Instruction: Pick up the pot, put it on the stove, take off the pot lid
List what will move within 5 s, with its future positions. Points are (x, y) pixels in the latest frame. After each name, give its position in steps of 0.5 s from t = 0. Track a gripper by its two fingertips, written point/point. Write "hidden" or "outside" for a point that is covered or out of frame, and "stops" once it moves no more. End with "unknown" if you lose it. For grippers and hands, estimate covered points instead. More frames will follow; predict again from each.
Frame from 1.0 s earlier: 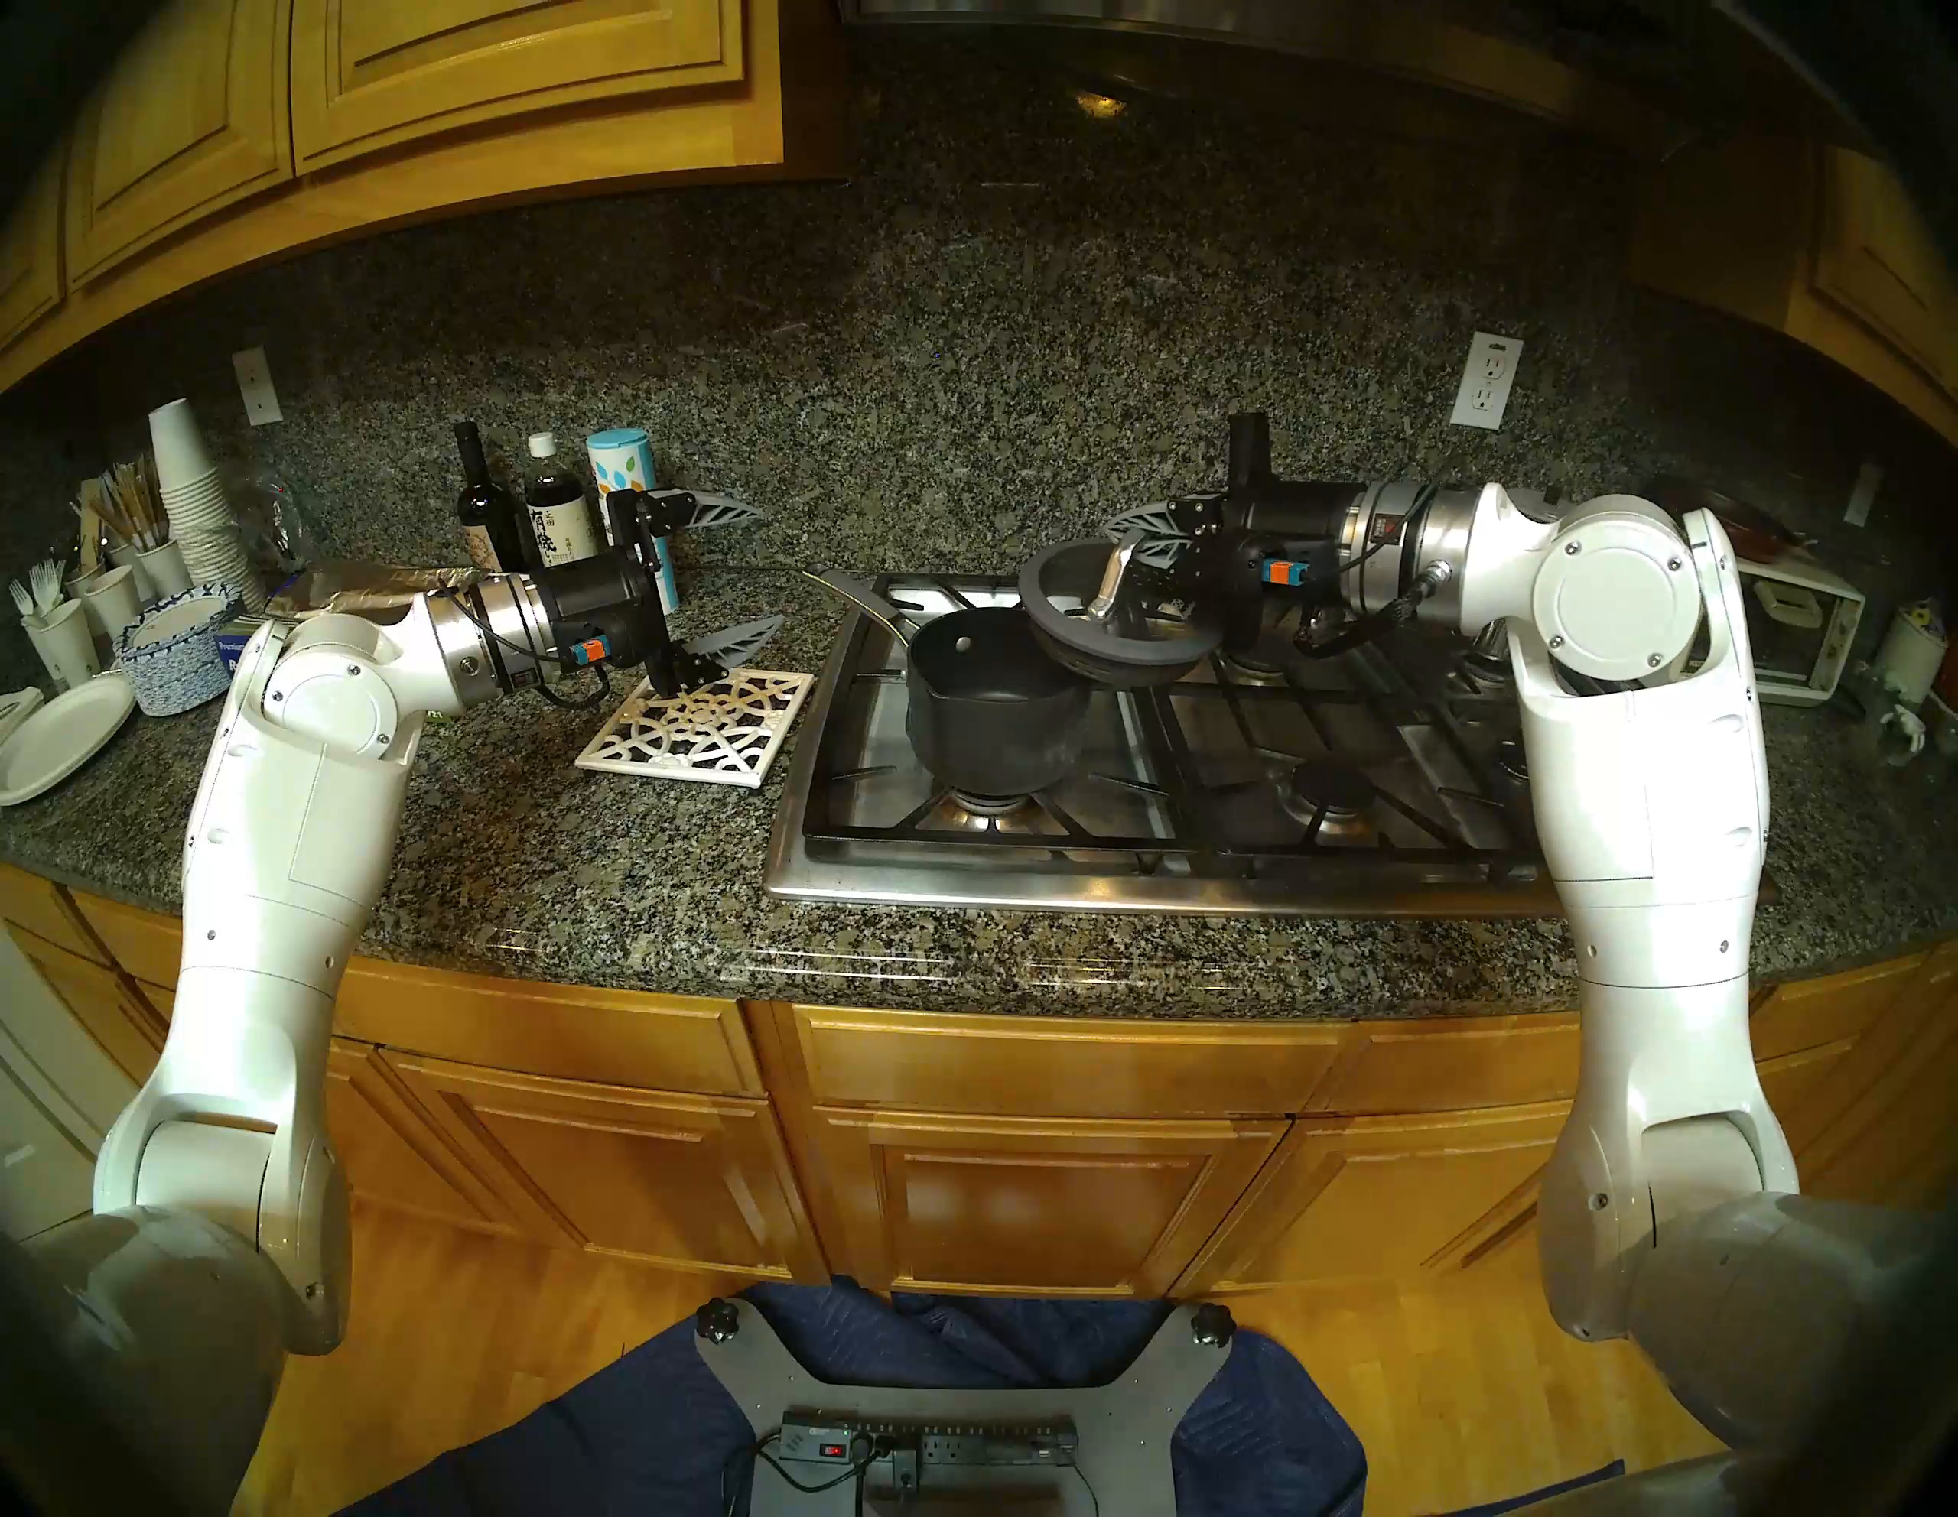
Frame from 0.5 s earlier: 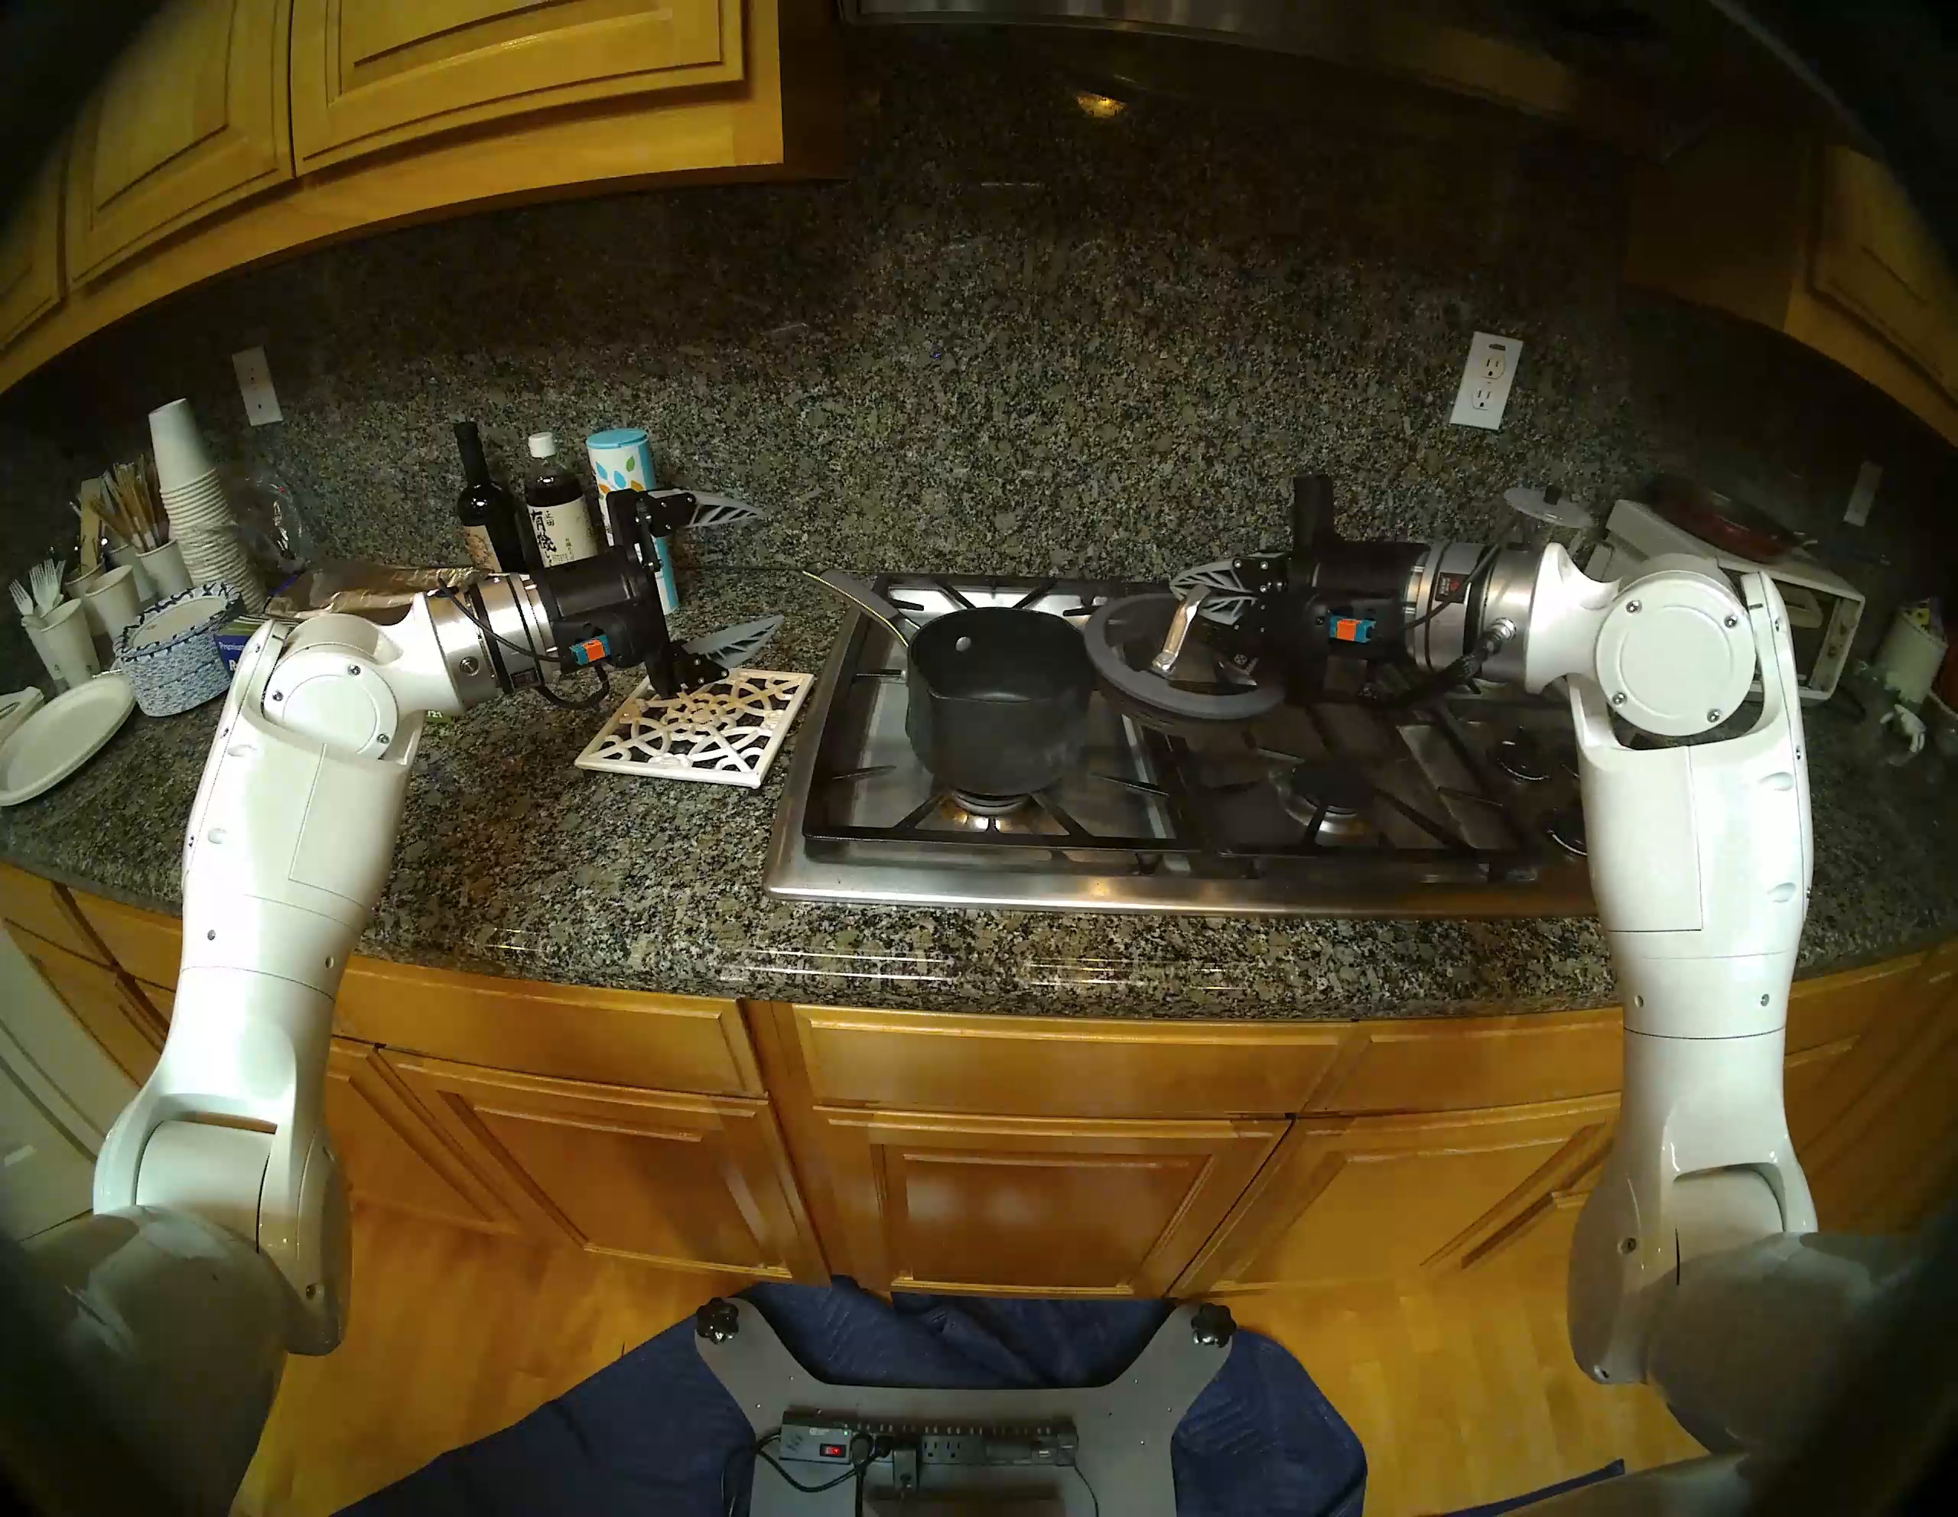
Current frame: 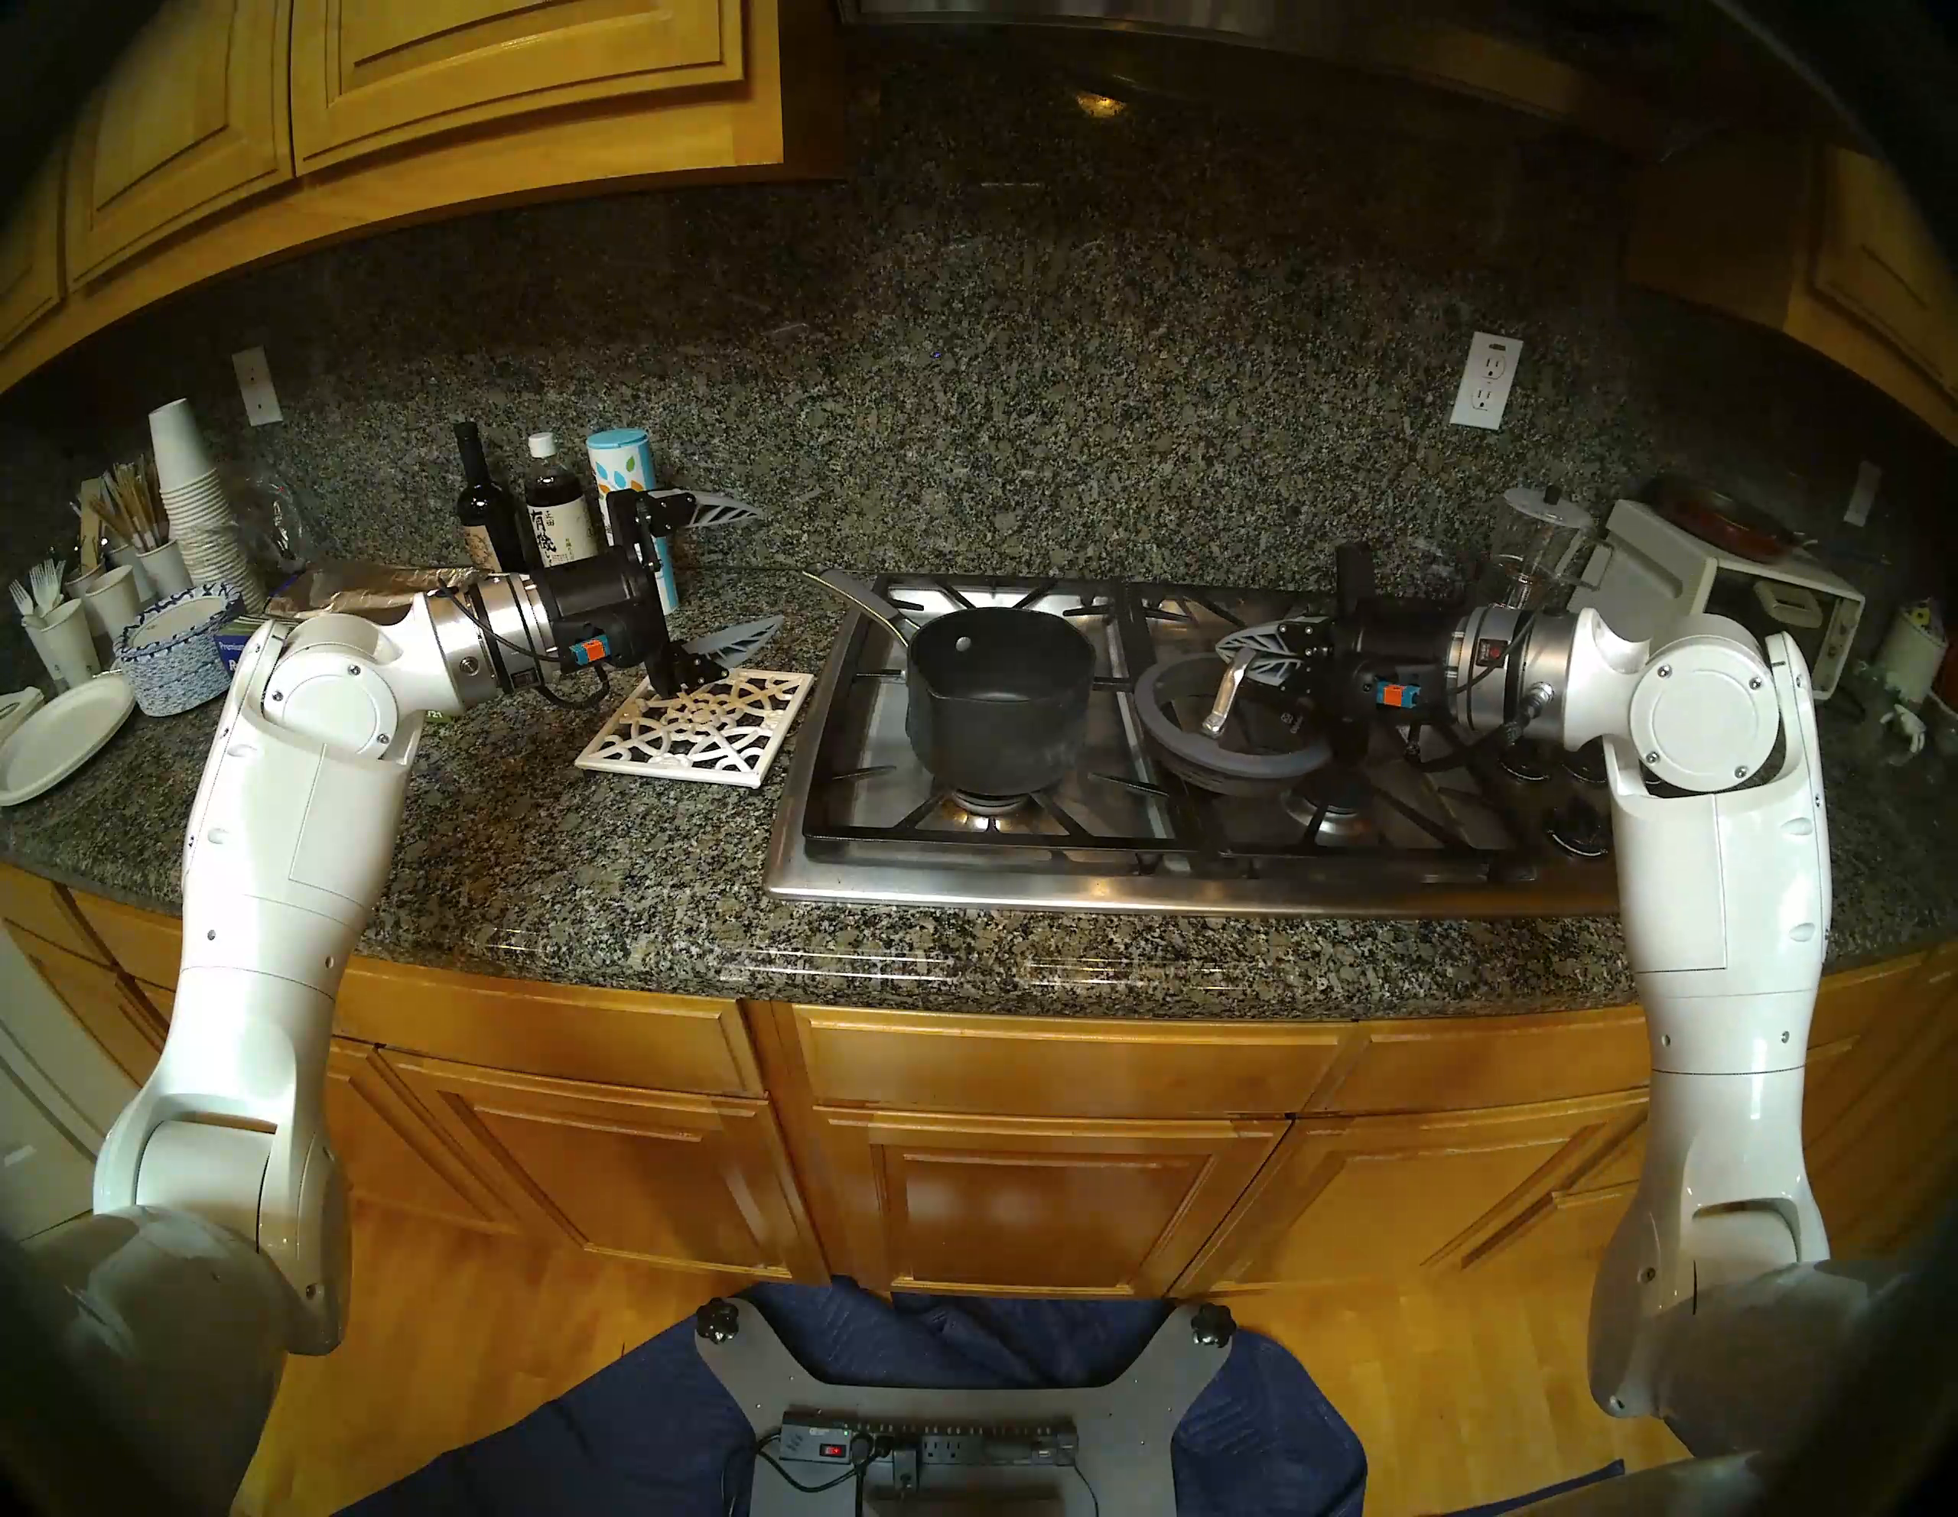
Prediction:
gray-rimmed pot lid: (1230, 719) (1270, 725) (1297, 737) (1326, 745) (1349, 746) stops
robot's right gripper: (1269, 644)/(1269, 647) (1308, 663)/(1308, 666) (1333, 680)/(1333, 683) (1367, 697)/(1367, 700) (1389, 696)/(1389, 698) (1386, 693)/(1386, 696) (1389, 692)/(1388, 706) (1406, 650)/(1403, 741) (1432, 633)/(1430, 733) (1459, 613)/(1457, 721) (1481, 583)/(1475, 702)

